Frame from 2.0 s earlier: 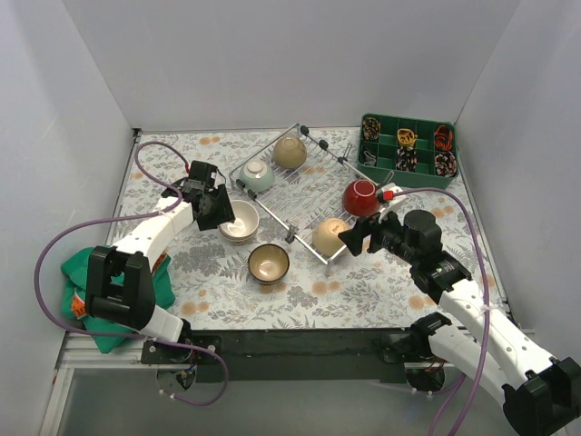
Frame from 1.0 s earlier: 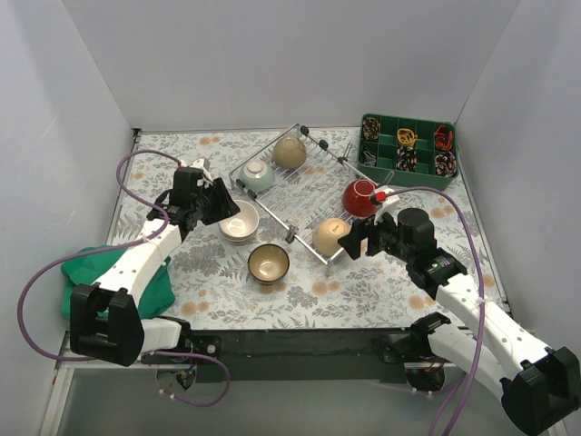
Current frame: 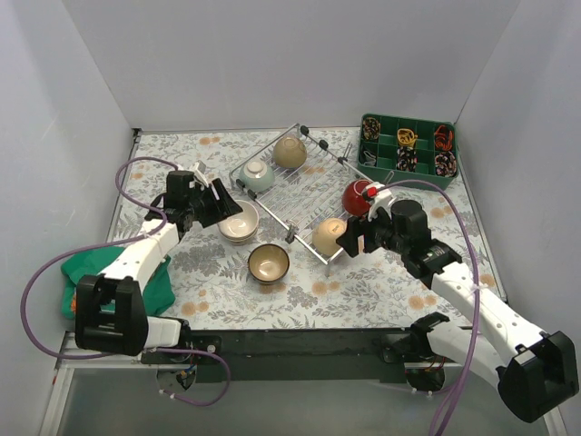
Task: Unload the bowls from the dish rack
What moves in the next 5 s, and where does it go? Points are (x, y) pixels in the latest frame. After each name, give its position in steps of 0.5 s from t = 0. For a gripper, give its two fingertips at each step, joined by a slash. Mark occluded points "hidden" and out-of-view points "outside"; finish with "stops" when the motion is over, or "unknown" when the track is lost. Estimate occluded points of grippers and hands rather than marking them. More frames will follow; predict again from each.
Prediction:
cream-yellow bowl: (330, 236) (330, 236) (322, 230) (324, 199) (332, 189) hidden (331, 179) (332, 178) (332, 178) (331, 171) hidden
robot's left gripper: (227, 216)/(241, 209) (198, 183)/(227, 178) (186, 190)/(217, 185) (184, 189)/(216, 184) (185, 190)/(217, 185) (185, 190)/(217, 185) (185, 191)/(217, 186) (186, 191)/(218, 186) (186, 191)/(218, 186) (187, 190)/(219, 186) (203, 191)/(233, 191)
robot's right gripper: (336, 239)/(356, 228) (328, 240)/(346, 229) (322, 228)/(339, 219) (324, 198)/(339, 189) (314, 191)/(333, 173) (305, 198)/(320, 175) (313, 194)/(326, 172) (317, 191)/(330, 171) (318, 190)/(330, 172) (315, 182)/(332, 164) (305, 190)/(327, 174)

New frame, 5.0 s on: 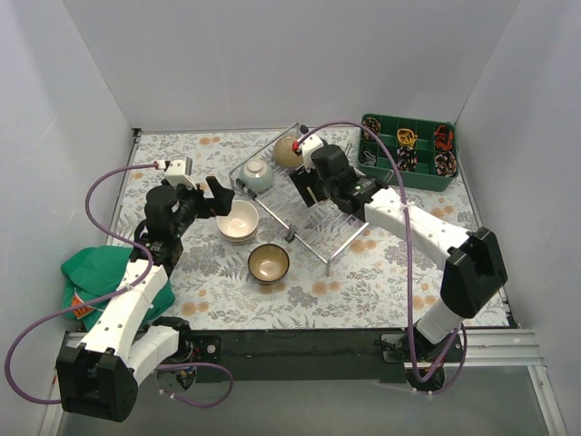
cream-yellow bowl: hidden (311, 197) (307, 210) (304, 223) (292, 232) (276, 241) (269, 255) (269, 259) stops
robot's left gripper: (205, 191)/(234, 191) (237, 198)/(261, 202) (270, 207)/(292, 213) (289, 221)/(293, 222) (287, 231)/(289, 231) (257, 241)/(259, 241) (250, 261)/(252, 260) (246, 261)/(264, 260) (235, 241)/(267, 238) (210, 205)/(241, 199) (188, 204)/(221, 198)
robot's right gripper: (305, 191)/(327, 175) (306, 199)/(328, 187) (303, 219)/(319, 210) (303, 227)/(316, 219) (309, 232)/(322, 225) (325, 233)/(344, 222) (331, 235)/(352, 224) (332, 236)/(354, 225) (335, 227)/(360, 215) (339, 204)/(365, 189) (342, 202)/(362, 182)

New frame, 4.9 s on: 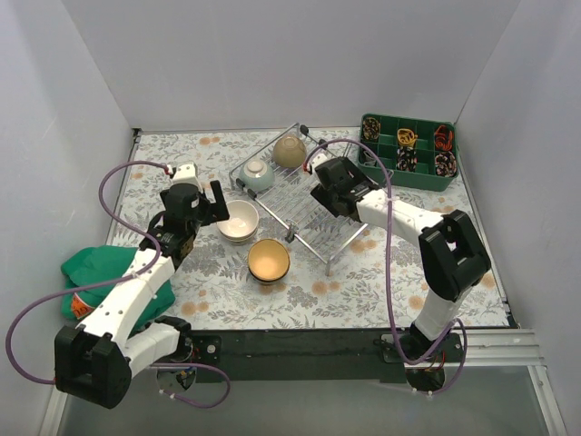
red bowl with white interior: hidden (368, 195) (370, 195) (366, 196) (377, 178) (369, 180) (369, 185) (366, 185) (361, 184) (344, 198) (332, 223)
robot's left gripper: (191, 208)/(223, 202) (187, 203)/(220, 197) (187, 203)/(220, 197) (186, 203)/(219, 197) (190, 203)/(223, 198) (195, 205)/(227, 201) (196, 205)/(228, 201) (196, 205)/(228, 201) (202, 205)/(234, 202) (252, 203)/(283, 204) (294, 222)/(325, 226)
robot's right gripper: (341, 201)/(362, 182) (346, 203)/(363, 183) (350, 202)/(366, 184) (344, 205)/(360, 187) (343, 183)/(343, 182) (343, 186)/(353, 180) (373, 174)/(395, 171) (380, 184)/(389, 184) (383, 187)/(383, 187) (353, 192)/(353, 192) (348, 214)/(349, 214)

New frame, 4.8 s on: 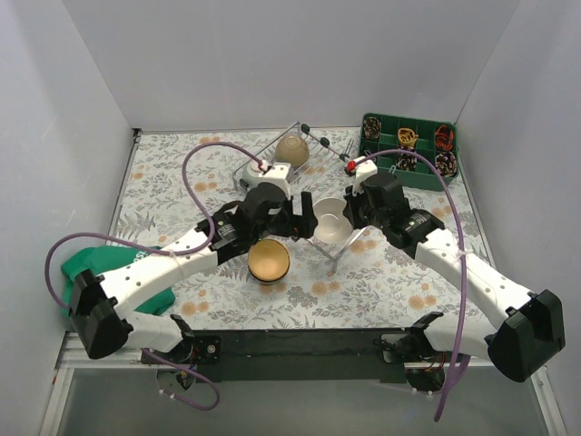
red bowl with white interior: (331, 221) (334, 229) (334, 236) (259, 190) (207, 188) (198, 208) (198, 216) stops
robot's left gripper: (285, 216)/(316, 220) (316, 230)/(324, 231) (312, 232)/(314, 232) (246, 188)/(249, 188) (179, 201)/(181, 199) (187, 223)/(189, 221) (179, 230)/(189, 222) (165, 200)/(193, 184) (224, 157)/(257, 161) (262, 161)/(285, 179) (259, 167)/(278, 186)
robot's right gripper: (346, 210)/(346, 210) (354, 216)/(354, 216) (350, 219)/(371, 210) (353, 222)/(378, 211) (352, 227)/(376, 215) (350, 230)/(375, 218) stops

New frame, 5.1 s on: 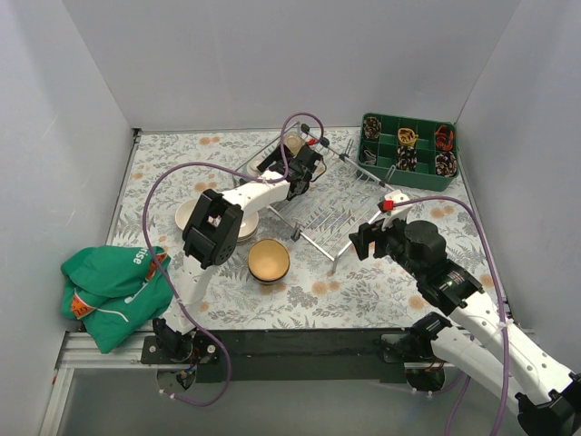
pale green bowl: (261, 174) (260, 174) (260, 173) (260, 173) (260, 173) (262, 175) (264, 175) hidden (281, 173) (290, 185) (305, 190)
robot's left gripper: (259, 167)/(277, 186) (260, 166)/(279, 186) (261, 158)/(280, 177) (257, 162)/(276, 180) (255, 167)/(273, 184) (262, 171)/(276, 186) (267, 172)/(280, 187) (268, 168)/(286, 180) (272, 159)/(296, 162) (282, 180)/(303, 174) (293, 188)/(309, 179)
robot's right gripper: (349, 234)/(374, 222) (349, 235)/(373, 222) (349, 235)/(373, 223) (348, 236)/(372, 223) (347, 236)/(371, 224) (347, 236)/(371, 224) (347, 236)/(371, 224) (345, 238)/(368, 225) (334, 239)/(354, 225) (314, 224)/(332, 208) (299, 217)/(313, 199)

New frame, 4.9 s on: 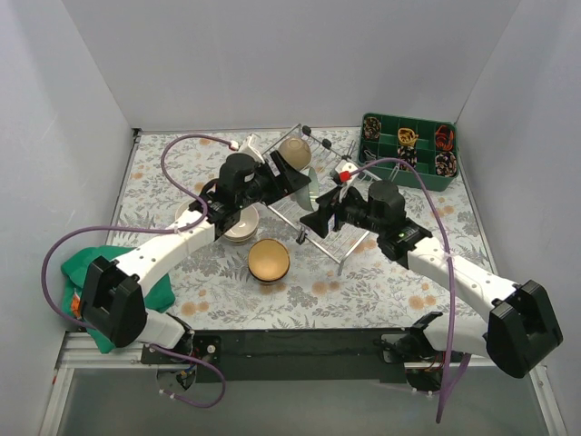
pale green bowl: (305, 189) (306, 195) (307, 214) hidden hidden hidden (310, 282) stops
robot's left gripper: (293, 188)/(309, 179) (294, 193)/(307, 184) (261, 176)/(287, 171) (205, 164)/(241, 158) (180, 170)/(215, 162) (169, 174)/(204, 164) (175, 173)/(210, 165) (182, 178)/(216, 171) (188, 186)/(221, 179) stops
robot's right gripper: (300, 217)/(315, 199) (300, 210)/(300, 210) (300, 231)/(300, 231) (297, 273)/(297, 273) (313, 296)/(313, 296) (306, 307)/(308, 289) (300, 277)/(307, 248) (298, 200)/(314, 174) (288, 169)/(304, 146) (279, 163)/(294, 142) (283, 162)/(298, 141)

